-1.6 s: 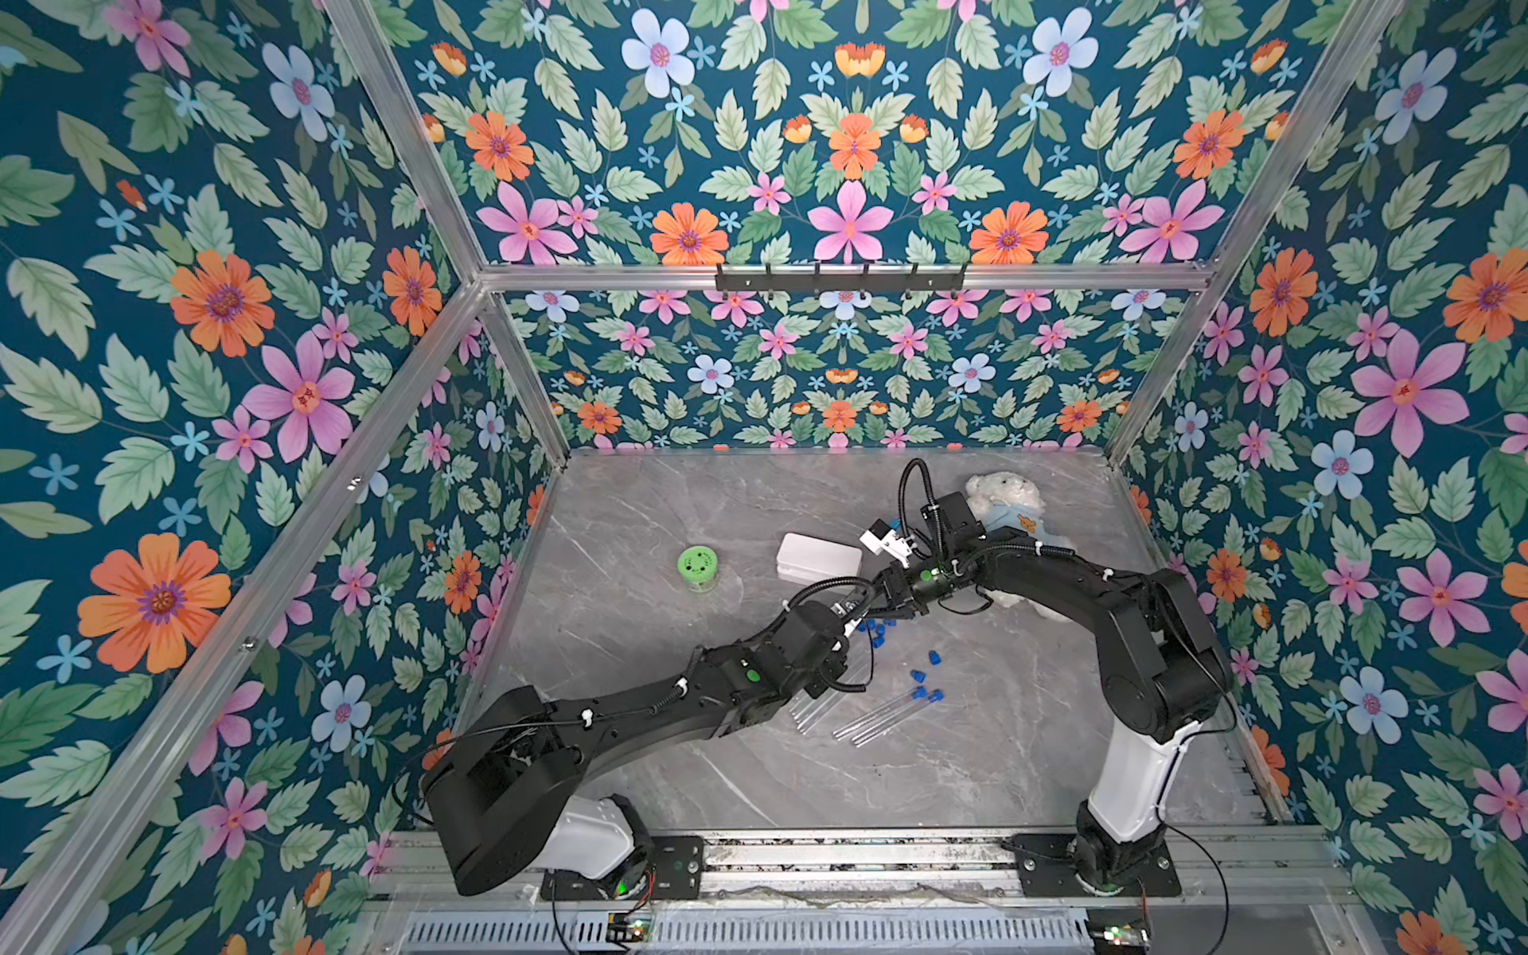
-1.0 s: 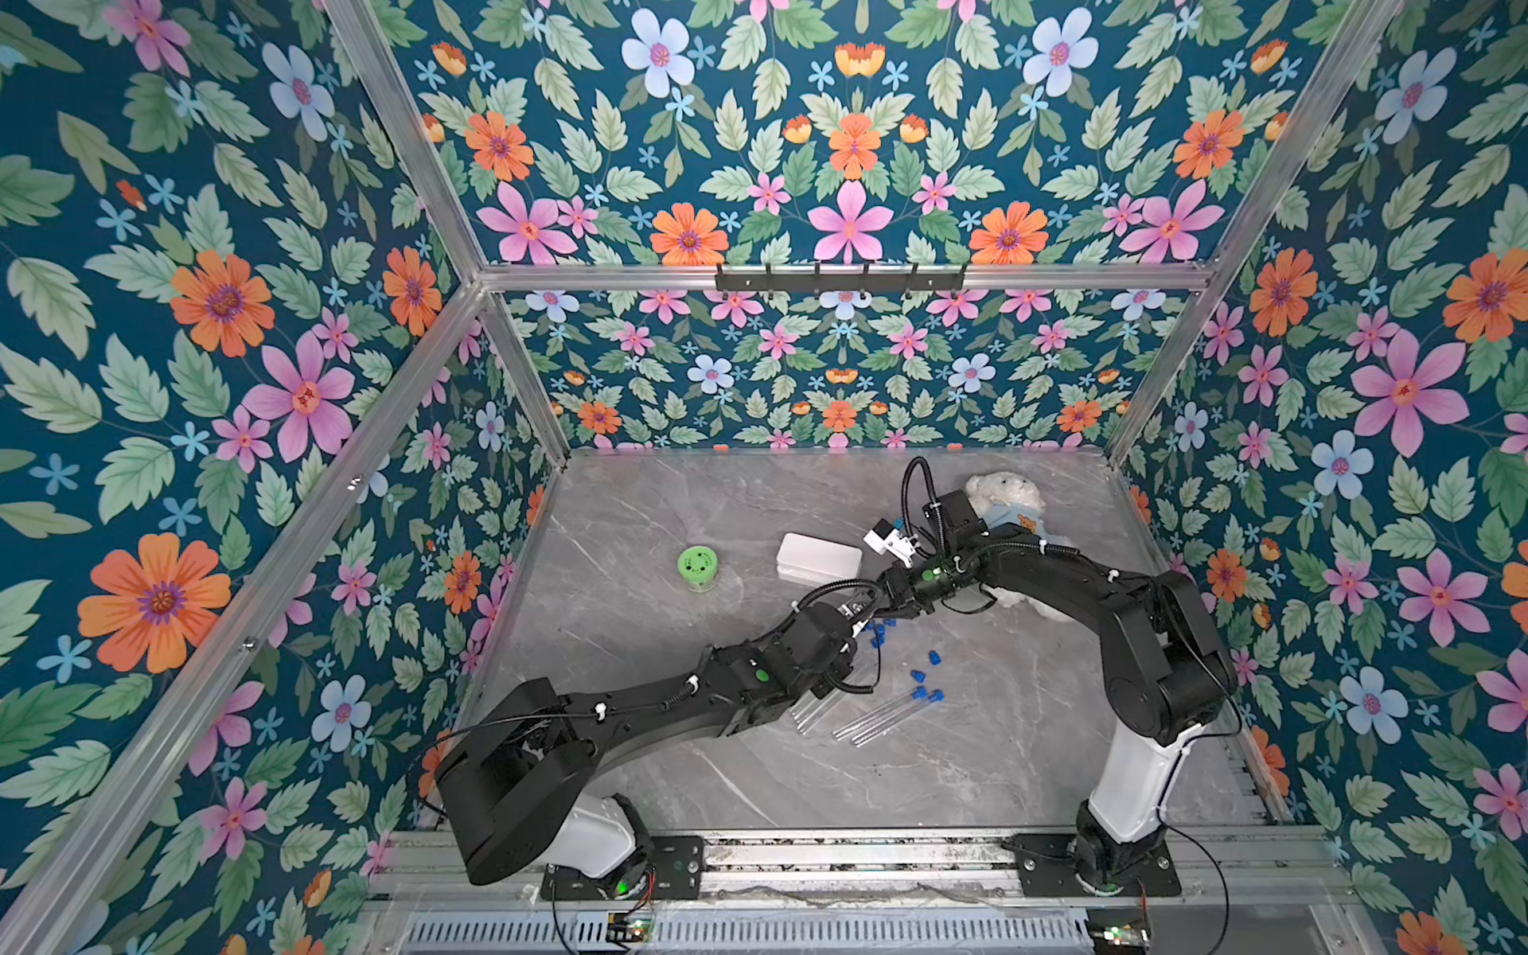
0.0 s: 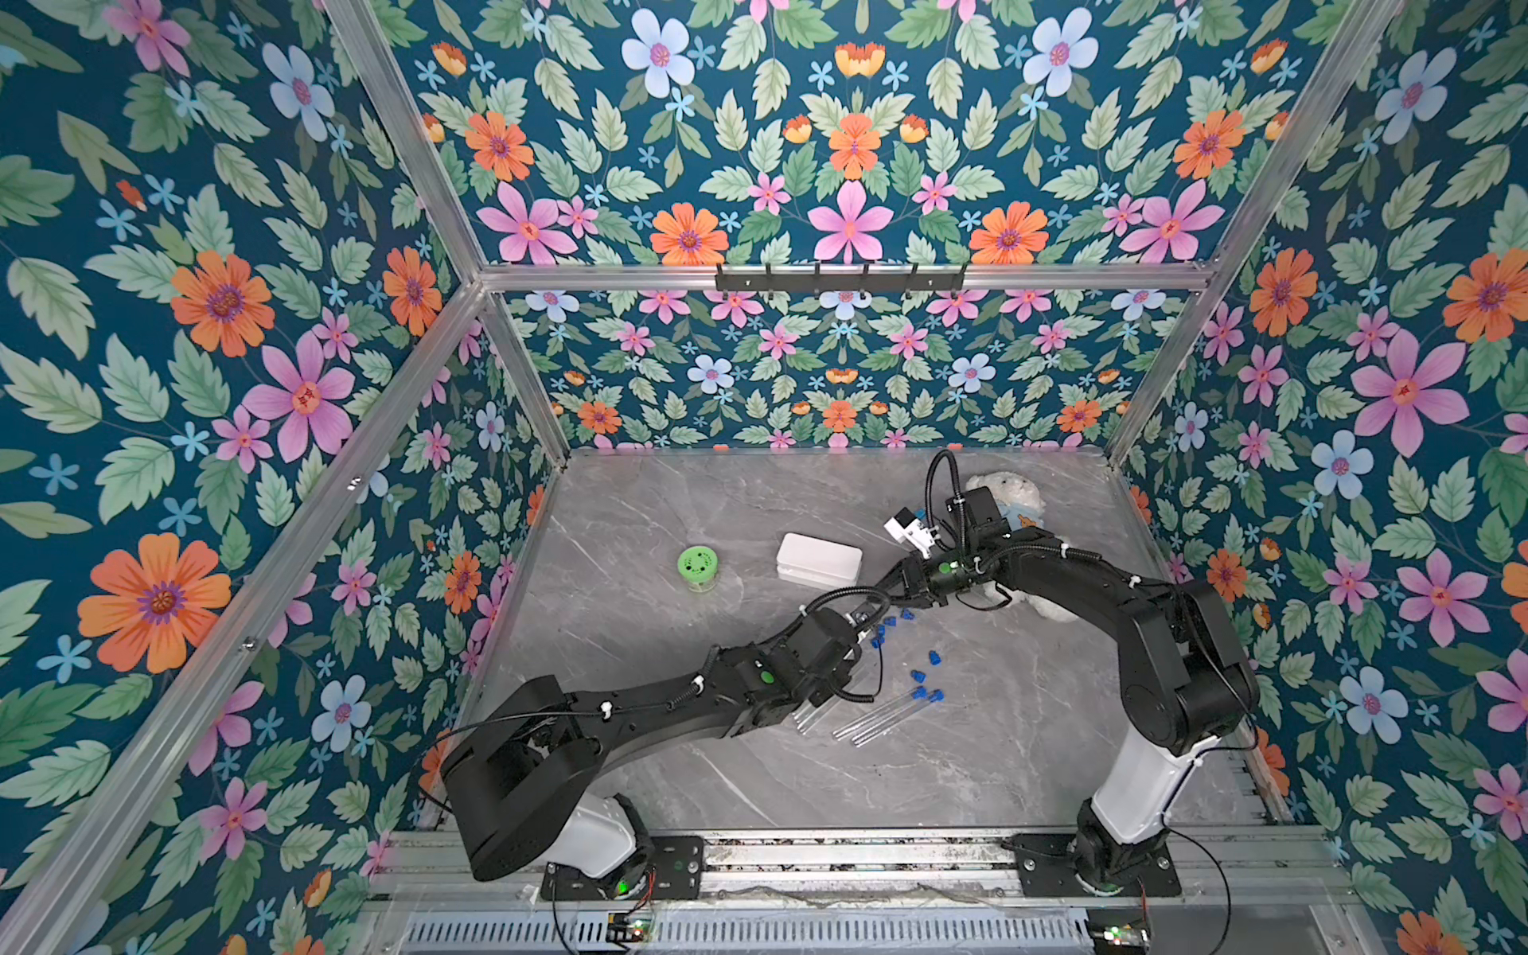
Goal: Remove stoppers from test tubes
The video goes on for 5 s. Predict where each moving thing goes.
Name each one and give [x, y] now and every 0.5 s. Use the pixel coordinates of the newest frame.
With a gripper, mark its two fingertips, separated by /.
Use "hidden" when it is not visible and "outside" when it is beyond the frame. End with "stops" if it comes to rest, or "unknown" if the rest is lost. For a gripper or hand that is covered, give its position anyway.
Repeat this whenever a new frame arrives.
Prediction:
clear test tube: [862, 630] [860, 638] [858, 650] [855, 668] [853, 682] hidden hidden hidden hidden hidden hidden
robot's left gripper: [831, 642]/[836, 648] [820, 657]/[824, 663] [831, 671]/[835, 677] [837, 682]/[841, 689] [844, 685]/[848, 692] [846, 689]/[851, 695] [847, 689]/[851, 695] [846, 688]/[851, 695] [845, 685]/[854, 697] [852, 675]/[862, 689] [880, 691]/[890, 707]
robot's right gripper: [869, 597]/[872, 598] [877, 594]/[880, 595] [890, 609]/[894, 609] [895, 616]/[900, 615] [896, 618]/[903, 617] [893, 618]/[906, 616] [896, 613]/[910, 611] [903, 603]/[919, 601] [902, 598]/[918, 597] [902, 595]/[918, 594] [912, 591]/[939, 597]

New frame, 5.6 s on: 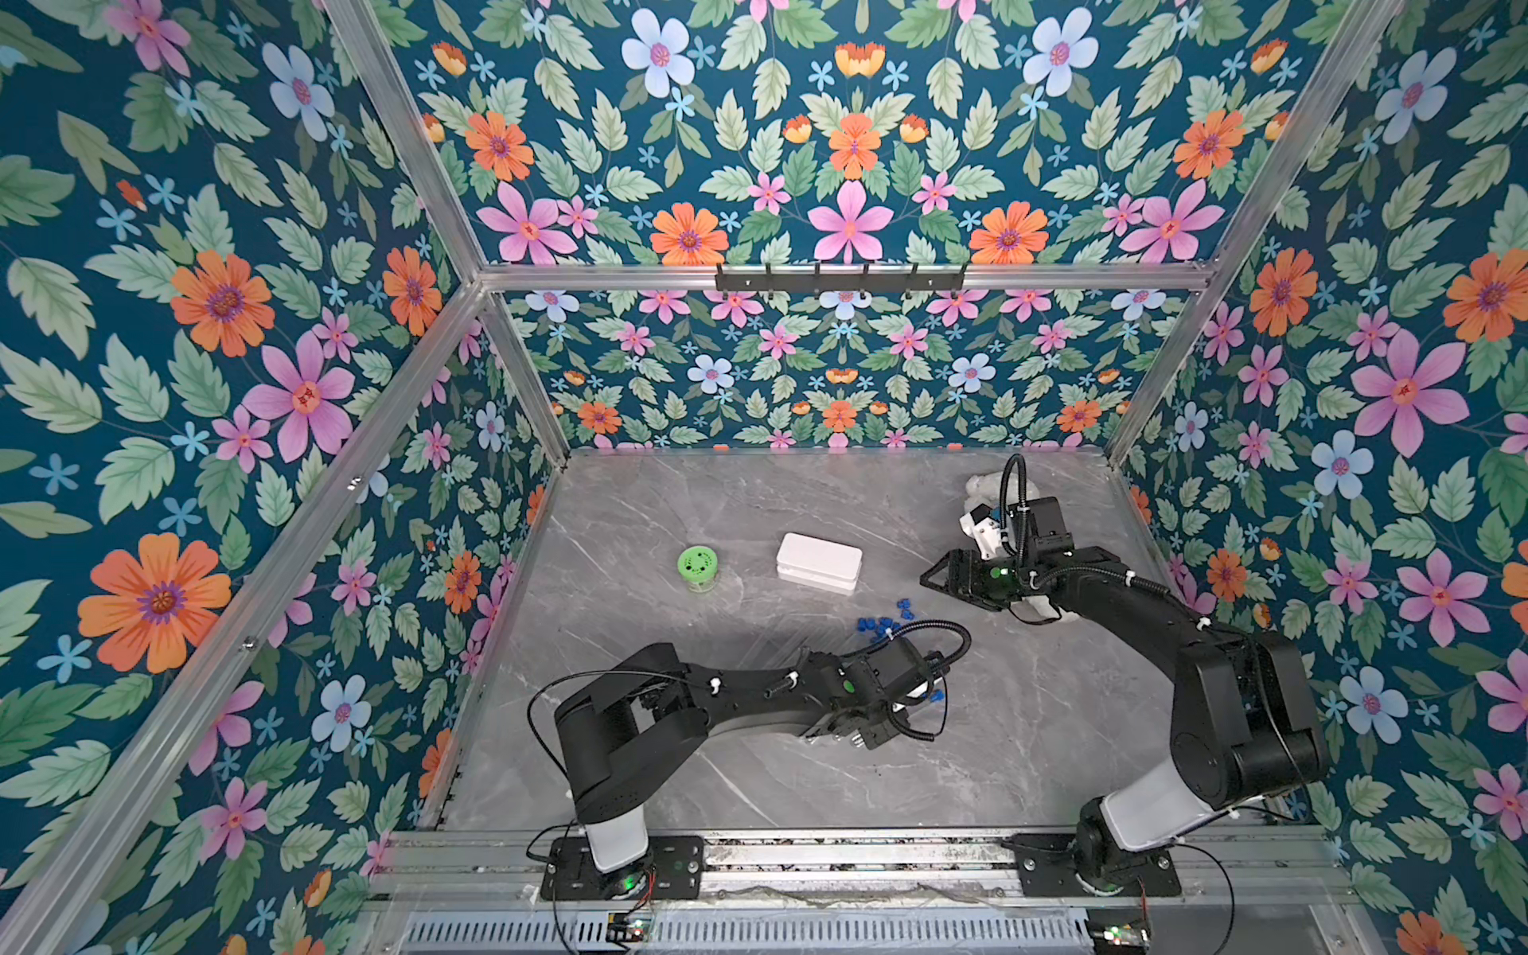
blue stopper: [919, 692] hidden hidden [933, 673] [910, 635] [888, 607] hidden hidden hidden hidden hidden
robot's left gripper: [886, 697]/[895, 714] [882, 694]/[892, 713] [883, 700]/[892, 715] [886, 700]/[890, 707] [850, 666]/[855, 673] [833, 653]/[838, 660] stops
robot's right gripper: [921, 580]/[947, 590] [922, 579]/[948, 589] [924, 578]/[949, 588] [927, 577]/[952, 587] [913, 577]/[929, 585] [868, 596]/[880, 602] [852, 614]/[859, 618] stops

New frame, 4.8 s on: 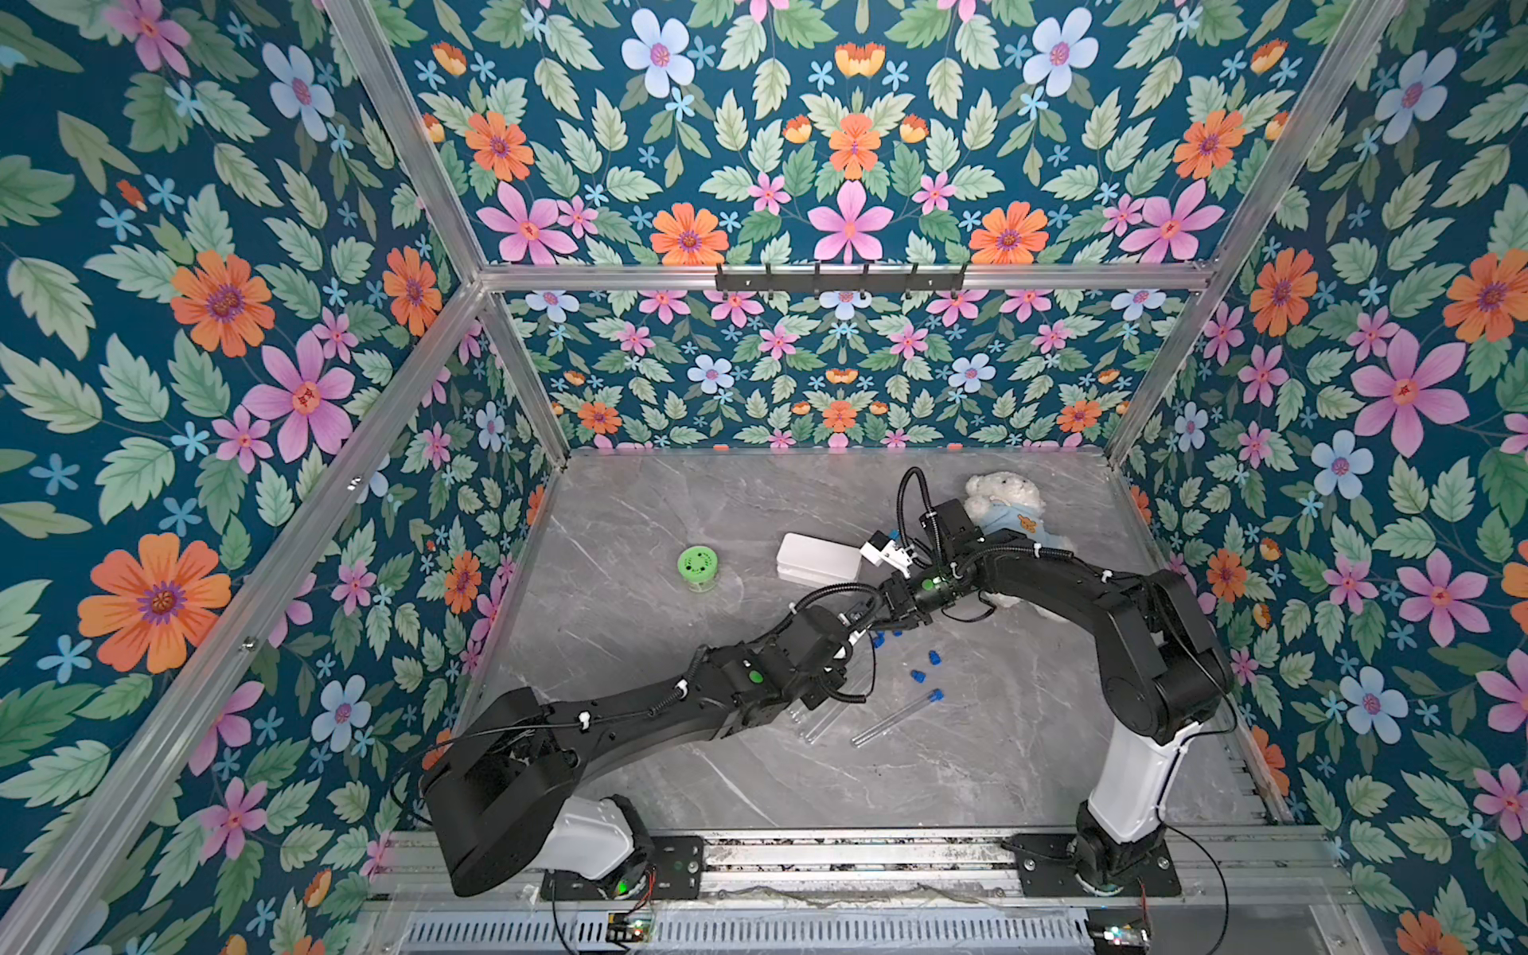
clear test tube: [848, 626] [850, 626] [852, 626] [855, 623] [857, 623] [859, 623] [859, 626] [858, 629] [851, 638] [844, 654] [836, 669]
robot's right gripper: [855, 623]/[858, 625] [858, 622]/[860, 623] [864, 616]/[866, 617] [867, 612]/[869, 614] [869, 614]/[872, 615] [875, 611]/[877, 612] [878, 612]/[880, 613] [888, 607]/[892, 608] [897, 616]/[900, 617] stops

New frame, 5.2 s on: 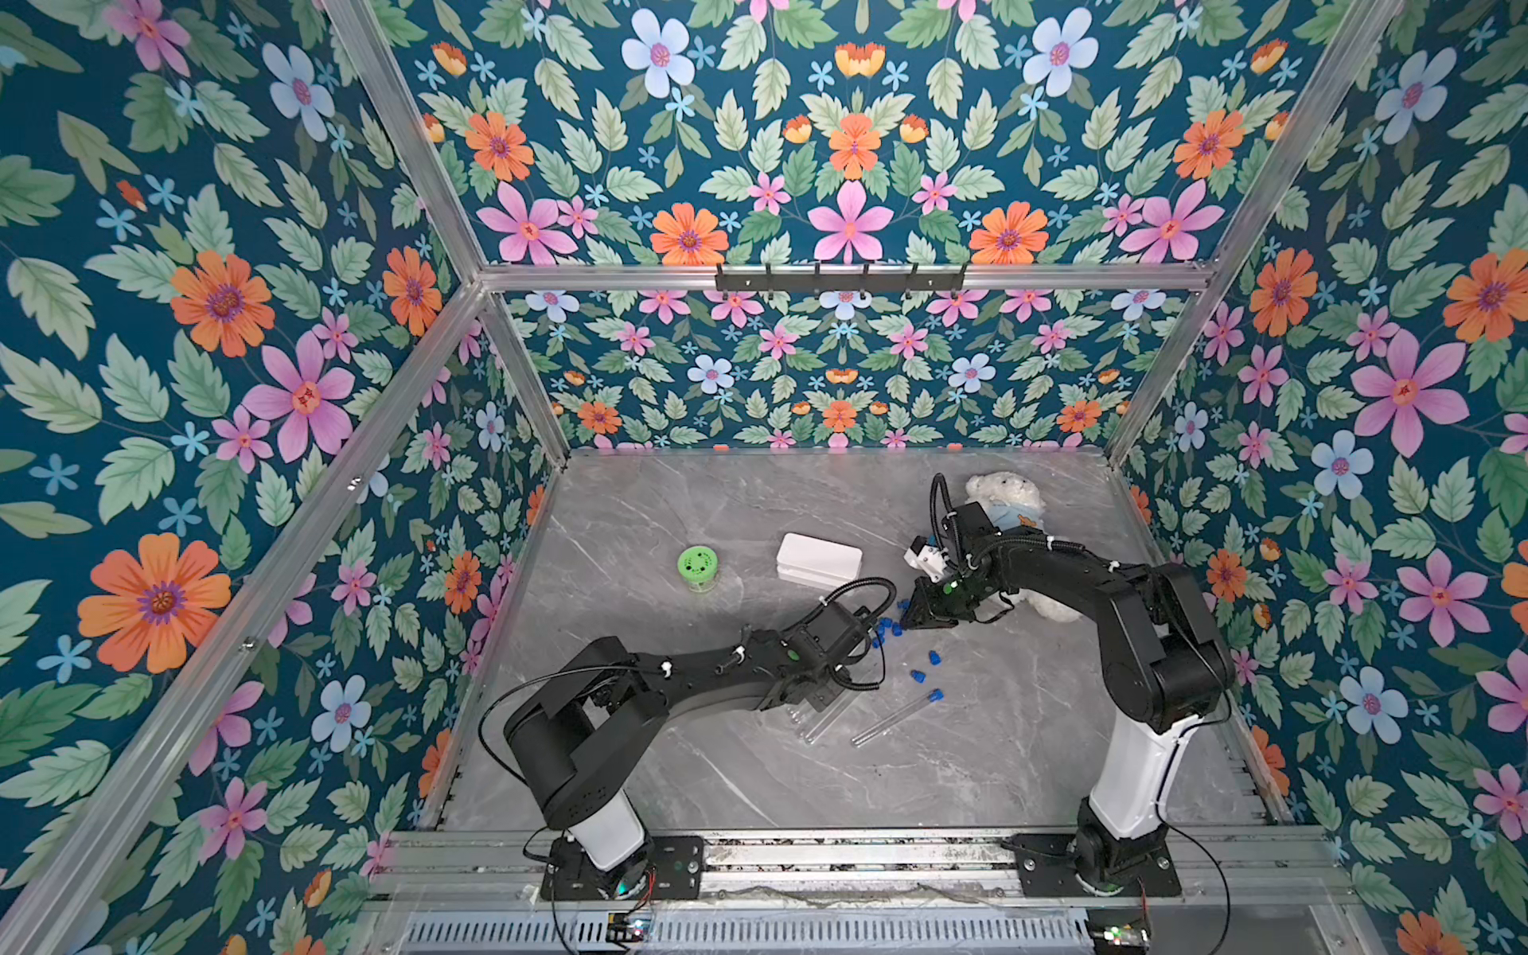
clear test tube: [893, 721] [893, 721] [893, 721] [893, 721] [893, 721] [893, 721] hidden hidden hidden [848, 645] [842, 642]
blue stopper: [936, 695] [936, 695] [936, 695] [936, 695] [936, 695] [936, 695] hidden hidden hidden [886, 623] [881, 621]
robot's left gripper: [824, 663]/[829, 669] [825, 663]/[830, 668] [825, 663]/[830, 668] [823, 655]/[835, 668] [847, 670]/[858, 686] [887, 702]/[898, 723] [900, 708]/[911, 730] [895, 712]/[904, 730] [891, 715]/[895, 722] [849, 673]/[854, 680] [832, 658]/[837, 665]
robot's right gripper: [903, 624]/[907, 625] [901, 621]/[911, 622] [900, 618]/[913, 619] [900, 616]/[913, 617] [914, 617]/[937, 624] [947, 623]/[969, 637] [969, 620]/[990, 637] [976, 617]/[997, 635] [978, 615]/[1000, 633] [943, 613]/[964, 626] [889, 613]/[901, 621]

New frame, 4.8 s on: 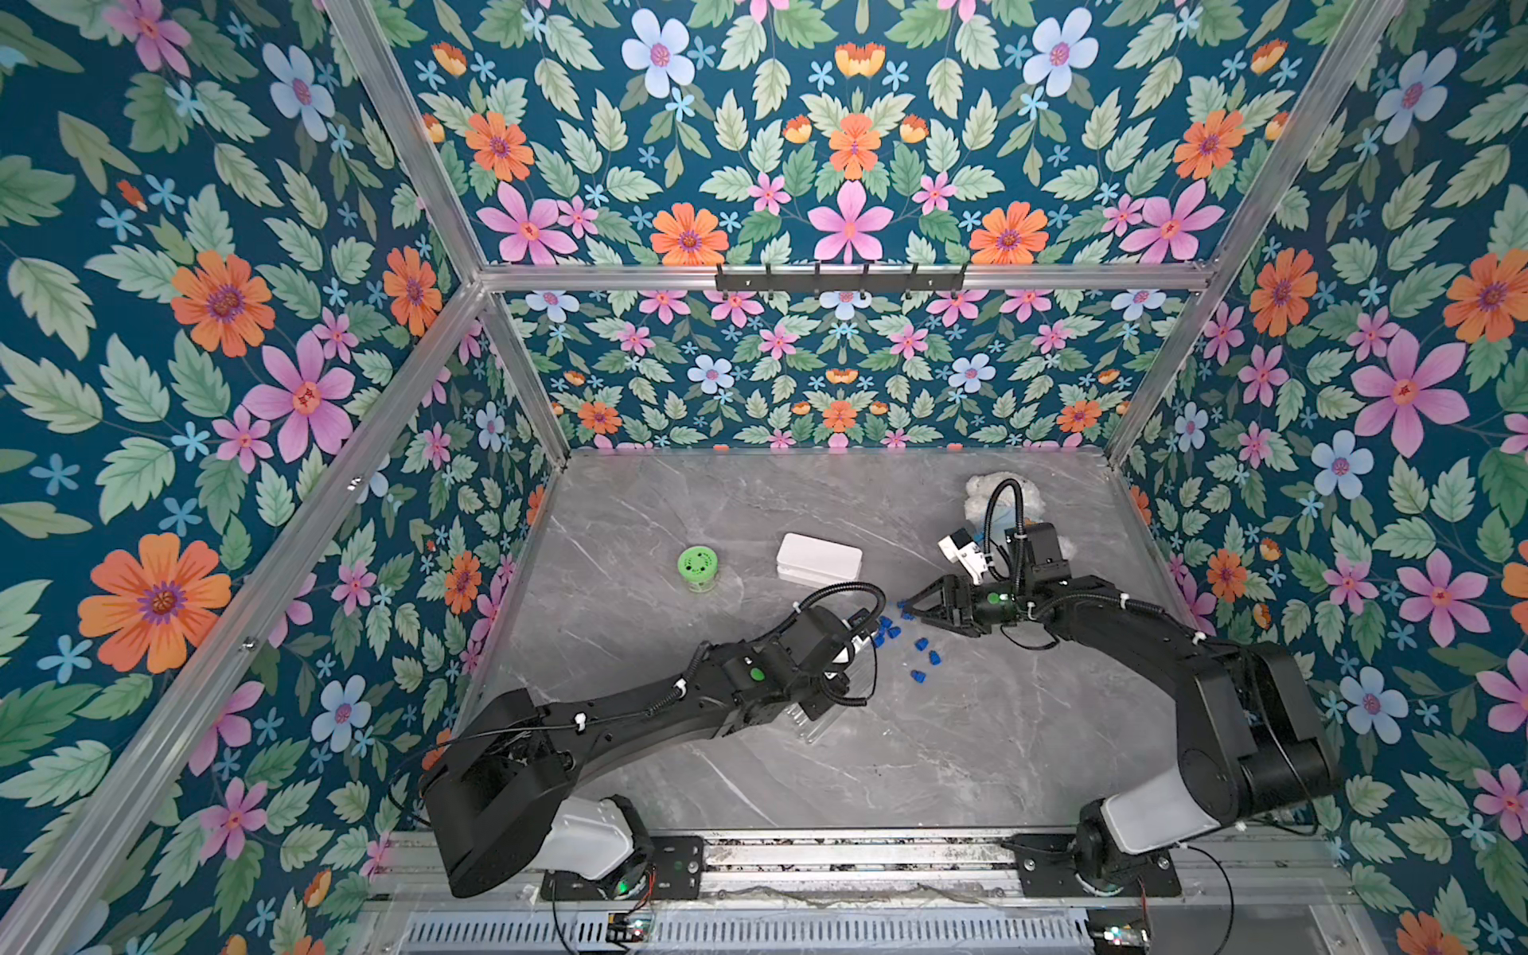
clear test tube: [843, 642] [840, 642] [840, 643] [843, 645] [844, 645] [846, 645] [848, 646] [852, 661] [860, 689] [862, 704] hidden
robot's left gripper: [833, 663]/[838, 670] [832, 658]/[837, 665] [839, 662]/[844, 669] [839, 663]/[844, 669] [838, 663]/[843, 670] [842, 659]/[847, 666] [836, 663]/[840, 670] [840, 673]/[845, 679] [853, 699]/[858, 706] [858, 716]/[863, 723] [860, 718]/[865, 725]
robot's right gripper: [905, 607]/[921, 616] [882, 621]/[889, 627] [874, 629]/[878, 632] [873, 630]/[875, 633] [875, 631]/[875, 632] [882, 626]/[883, 627] [889, 617]/[890, 618] [906, 619]/[907, 620] [918, 636]/[919, 636] stops

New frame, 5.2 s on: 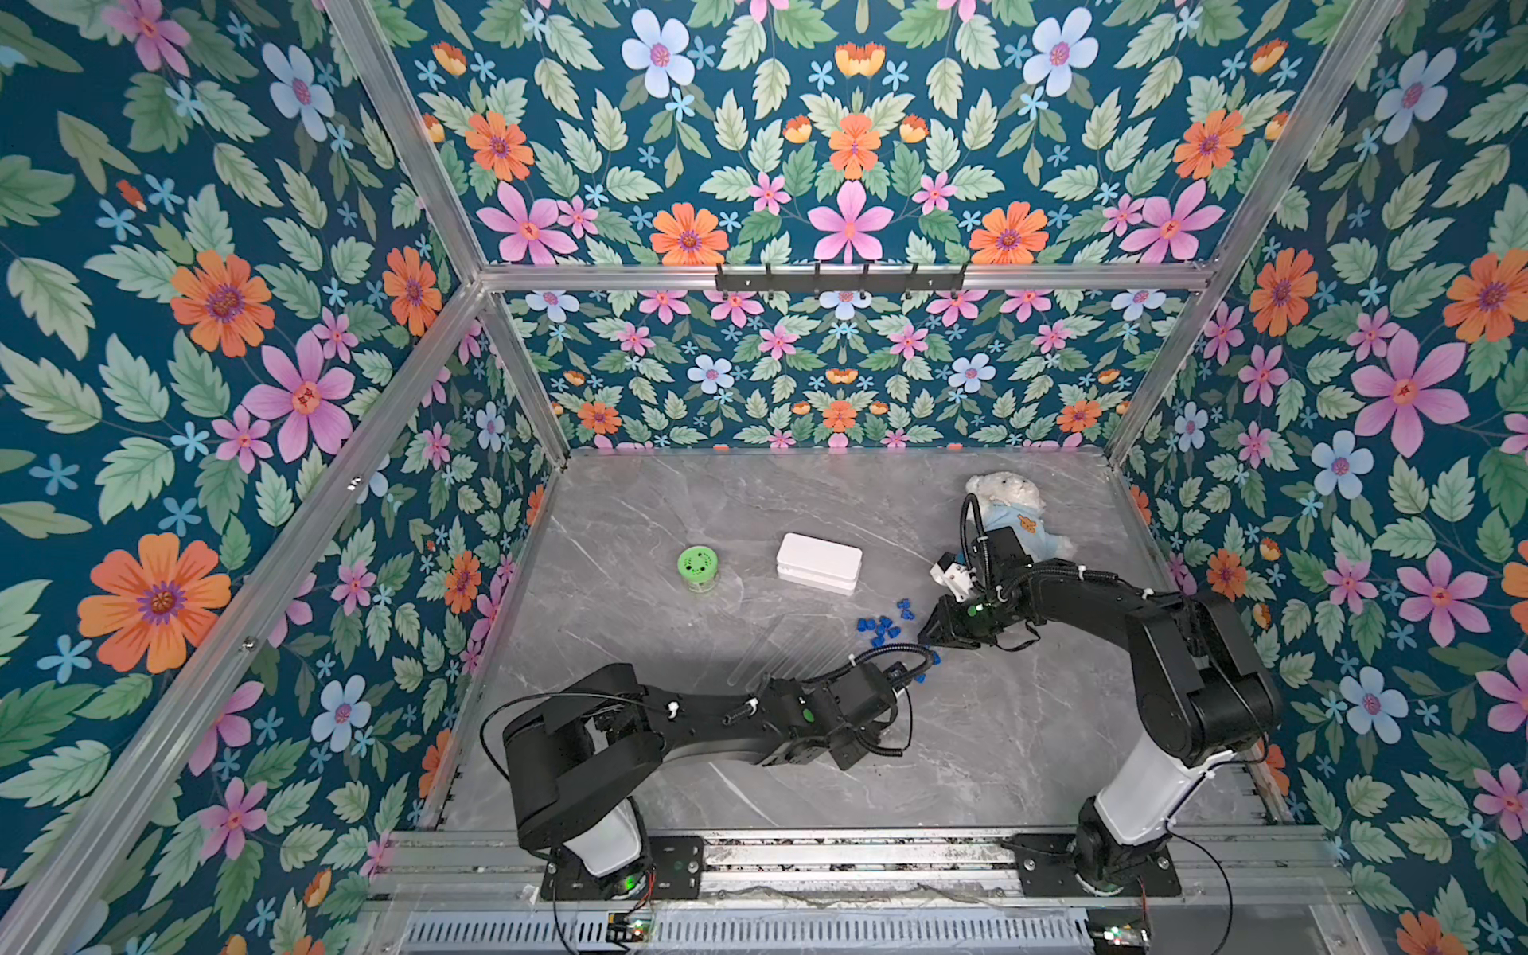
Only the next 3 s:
robot's left gripper: [860, 718]/[865, 725] [858, 714]/[868, 730] [855, 682]/[881, 716] [713, 554]/[776, 566] [615, 571]/[676, 566] [604, 593]/[662, 586] [598, 584]/[655, 574]
robot's right gripper: [919, 639]/[927, 641] [919, 635]/[932, 637] [919, 612]/[960, 611] [1006, 598]/[1063, 607] [1013, 599]/[1070, 602] [1022, 581]/[1080, 588] [1025, 580]/[1082, 589]

